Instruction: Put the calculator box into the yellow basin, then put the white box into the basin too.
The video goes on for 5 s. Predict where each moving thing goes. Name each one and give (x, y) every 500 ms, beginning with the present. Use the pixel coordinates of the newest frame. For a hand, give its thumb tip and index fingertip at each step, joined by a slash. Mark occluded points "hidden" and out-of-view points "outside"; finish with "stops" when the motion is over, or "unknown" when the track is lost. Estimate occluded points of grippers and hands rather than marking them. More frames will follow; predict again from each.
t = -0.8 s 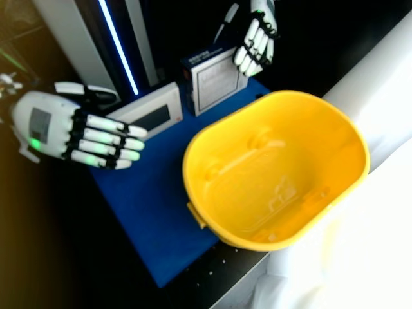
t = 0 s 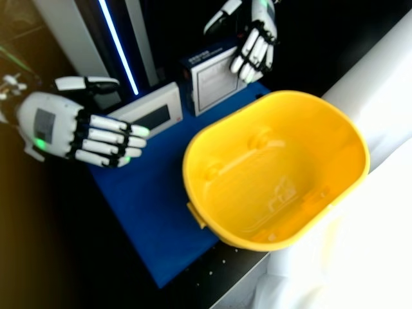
blue and white calculator box: (216, 79) (216, 78) (218, 77) (230, 61) (252, 40) (267, 66) (278, 103) (285, 137) (282, 159) (273, 165) (275, 166)
white box with dark rectangle: (145, 117) (143, 118) (142, 118) (147, 114) (151, 115) (152, 118) (152, 121) (154, 119) (161, 102) (175, 78) (191, 68)
left robot hand: (118, 84)/(149, 132) (117, 100)/(142, 127) (117, 113)/(137, 123) (118, 107)/(139, 117) (122, 106)/(142, 117) (124, 110)/(144, 121) (126, 114)/(145, 124) (128, 112)/(147, 121) (132, 97)/(151, 104) (141, 71)/(160, 76) (151, 51)/(172, 58)
right robot hand: (205, 33)/(232, 71) (215, 40)/(230, 69) (224, 45)/(229, 67) (237, 27)/(248, 45) (262, 5)/(276, 17) (280, 16)/(296, 35) (292, 42)/(312, 71) (288, 77)/(337, 108) (290, 80)/(386, 102) (305, 73)/(409, 95) (317, 78)/(410, 101)

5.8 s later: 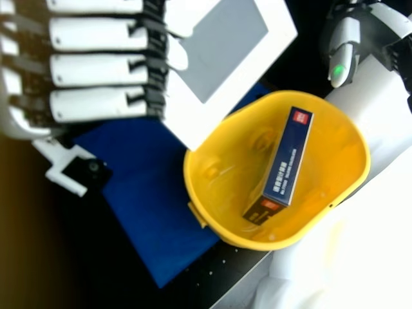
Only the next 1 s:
white box with dark rectangle: (216, 53) (247, 87) (262, 110)
left robot hand: (169, 19)/(192, 31) (208, 70)/(236, 80) (228, 98)/(254, 108)

